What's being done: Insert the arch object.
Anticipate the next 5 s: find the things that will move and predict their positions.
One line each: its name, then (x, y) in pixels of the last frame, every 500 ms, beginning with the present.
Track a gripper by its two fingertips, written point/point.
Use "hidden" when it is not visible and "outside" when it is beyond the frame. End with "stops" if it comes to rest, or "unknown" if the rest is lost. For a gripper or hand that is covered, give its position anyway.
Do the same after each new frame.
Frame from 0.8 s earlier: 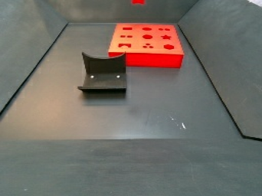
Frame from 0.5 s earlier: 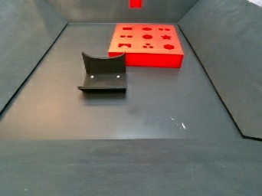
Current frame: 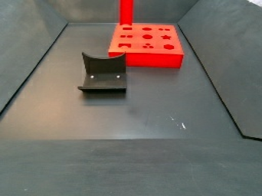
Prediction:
red arch peg: (126, 7) (121, 18) (121, 21) (122, 23) (125, 23) (126, 23) (127, 23) (126, 23) (123, 23) (124, 26) (128, 30)
robot gripper: outside (112, 0)/(129, 0) (112, 3)/(130, 3) (113, 6)/(131, 6) (116, 5)/(133, 5) (117, 5)/(135, 5) (118, 5)/(135, 5) (117, 5)/(135, 5) (114, 7)/(131, 7) (114, 12)/(132, 12) (119, 19)/(136, 19)

